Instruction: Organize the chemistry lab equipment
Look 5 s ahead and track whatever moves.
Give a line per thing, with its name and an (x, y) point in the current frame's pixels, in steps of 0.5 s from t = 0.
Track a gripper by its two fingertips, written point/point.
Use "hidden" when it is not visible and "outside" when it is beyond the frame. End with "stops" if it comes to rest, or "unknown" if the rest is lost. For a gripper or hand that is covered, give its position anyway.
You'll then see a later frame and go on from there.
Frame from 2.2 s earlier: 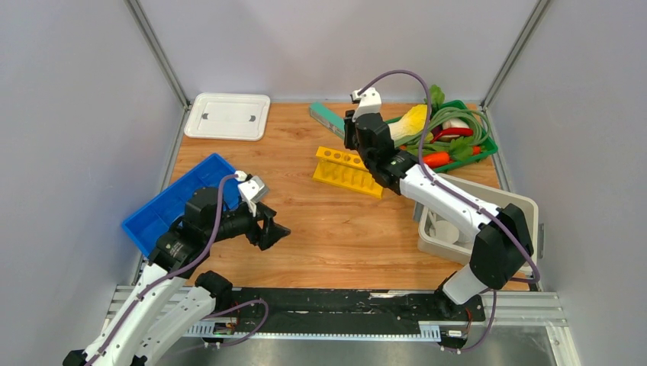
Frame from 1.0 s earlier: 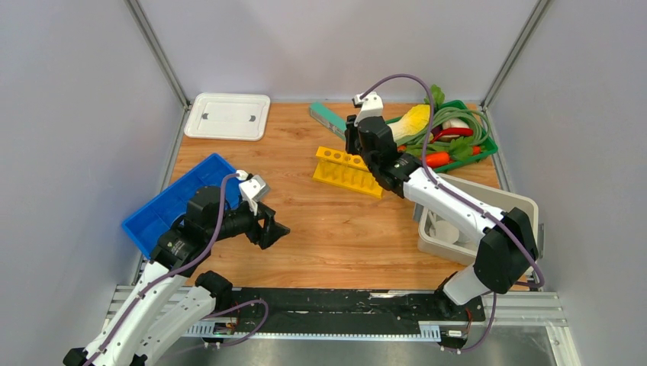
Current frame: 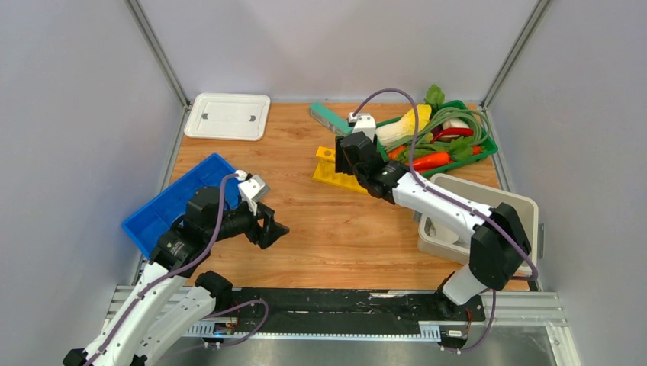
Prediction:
robot's left gripper: (275, 213)/(289, 229) (272, 211)/(286, 227) (269, 210)/(284, 226) (267, 209)/(283, 225) (266, 209)/(282, 224) (265, 208)/(281, 222) (264, 207)/(280, 221) (272, 213)/(288, 219) (288, 212)/(304, 213) (301, 206)/(316, 206) (311, 208)/(322, 208)
robot's right gripper: (341, 157)/(360, 156) (365, 164)/(382, 170) (377, 184)/(388, 191) (372, 196)/(381, 202) (372, 200)/(380, 206) (378, 209)/(381, 211) (365, 230)/(368, 231) (348, 252)/(351, 252) (340, 251)/(343, 250) (333, 247)/(336, 246) (330, 247)/(333, 246)

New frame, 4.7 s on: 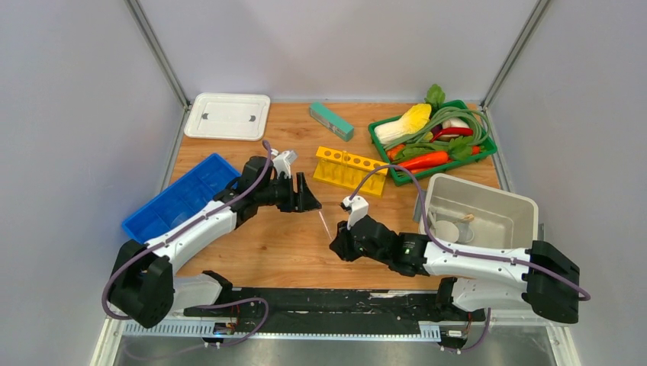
clear test tube: (326, 224) (323, 224) (320, 214) (320, 176) (326, 157) (330, 152) (331, 152) (331, 155) hidden hidden (333, 166)
robot's left gripper: (308, 205)/(320, 205) (314, 208)/(321, 208) (317, 203)/(318, 203) (320, 163)/(321, 164) (331, 138)/(332, 140) (336, 135)/(337, 137) (337, 134)/(338, 135) (336, 138)/(338, 139) (336, 144)/(337, 145) (335, 151)/(338, 154) (329, 146)/(339, 153)
robot's right gripper: (331, 246)/(334, 245) (330, 247)/(333, 246) (327, 250)/(347, 240) (347, 236)/(373, 225) (365, 229)/(391, 219) (372, 226)/(399, 217) stops

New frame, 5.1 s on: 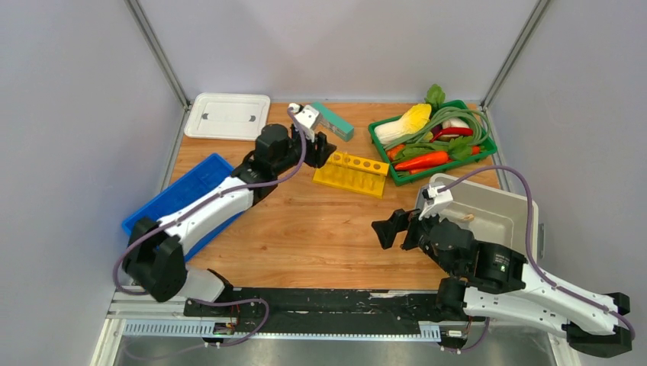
white bin lid: (227, 116) (227, 116) (227, 116) (227, 116) (227, 116) (227, 116) (228, 117) (229, 118) (231, 119) (243, 116) (255, 89)
robot's left gripper: (323, 139)/(335, 147) (278, 158)/(298, 170) (246, 133)/(264, 135) (253, 119)/(263, 119) (263, 131)/(271, 131) (263, 133)/(273, 132) (259, 124)/(269, 123) (259, 136)/(268, 134) (267, 135)/(267, 135) (279, 116)/(279, 116) (276, 83)/(276, 83)
robot's right gripper: (373, 224)/(402, 216) (380, 214)/(412, 212) (365, 219)/(397, 213) (382, 205)/(413, 200) (374, 203)/(407, 197) (379, 200)/(412, 194) (384, 198)/(417, 192) (390, 196)/(423, 190) (396, 194)/(429, 190) (393, 196)/(425, 192) (367, 196)/(399, 189)

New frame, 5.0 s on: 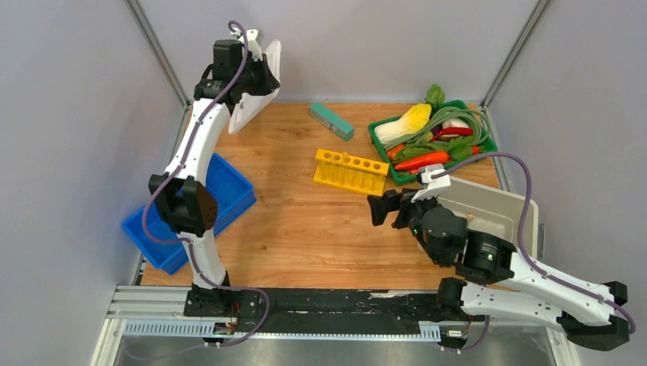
white bin lid: (255, 88) (263, 113) (259, 110) (263, 114) (240, 111) (274, 111) (337, 137) (357, 144) (353, 151) (356, 157) (361, 163)
robot's left gripper: (277, 84)/(277, 84) (276, 105)/(276, 105) (269, 111)/(269, 111) (267, 122)/(267, 122) (257, 131)/(257, 131) (243, 154)/(251, 156) (263, 136)/(269, 140) (295, 143)/(302, 145) (303, 145)/(309, 144) (315, 154)/(315, 154) (329, 155)/(329, 155)
robot's right gripper: (370, 197)/(403, 190) (334, 185)/(366, 172) (276, 178)/(305, 158) (241, 160)/(271, 139) (257, 144)/(261, 142) (292, 131)/(296, 128) (354, 150)/(358, 147) (367, 159)/(369, 156) (360, 164)/(362, 162) (341, 197)/(356, 173) (361, 228)/(385, 196)

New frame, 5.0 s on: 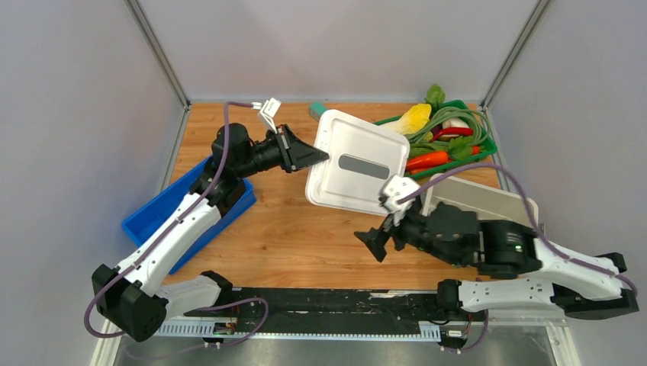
white bin lid: (358, 163) (404, 164) (456, 178) (485, 199) (483, 207) (480, 214) (479, 219) stops
robot's left gripper: (327, 154)/(327, 154) (355, 152)/(355, 152) (417, 159)/(417, 159) (446, 177)/(446, 177) (454, 190)/(454, 190) (444, 196)/(446, 195) (431, 196)/(438, 194) (418, 196)/(426, 196) (403, 191)/(415, 194) (392, 201)/(404, 204) (405, 193)/(419, 198)
robot's right gripper: (356, 232)/(380, 199) (411, 201)/(433, 177) (419, 194)/(441, 173) (431, 191)/(453, 172) (435, 188)/(458, 170) (436, 189)/(459, 171) (438, 186)/(463, 171) (447, 179)/(476, 175) (435, 184)/(465, 183) (447, 178)/(478, 186) (447, 207)/(463, 216)

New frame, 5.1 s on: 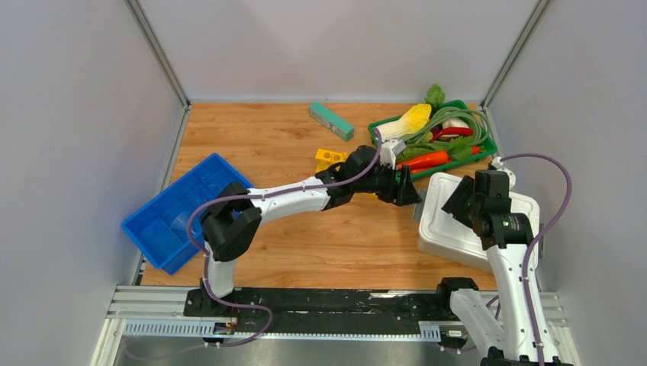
robot's left gripper: (407, 194)/(421, 200) (412, 203)/(427, 212) (417, 206)/(432, 215) (425, 211)/(439, 216) (423, 211)/(438, 216) (408, 208)/(424, 213) (394, 199)/(411, 205) (391, 201)/(409, 207) (403, 198)/(421, 207) (399, 201)/(418, 211) (397, 205)/(417, 215)
robot's right gripper: (447, 205)/(463, 214) (449, 203)/(464, 213) (450, 203)/(464, 214) (451, 204)/(465, 215) (446, 198)/(457, 207) (438, 193)/(450, 202) (432, 194)/(445, 204) (417, 191)/(428, 201) (439, 170)/(465, 187) (496, 188)/(522, 214) (492, 199)/(516, 225)

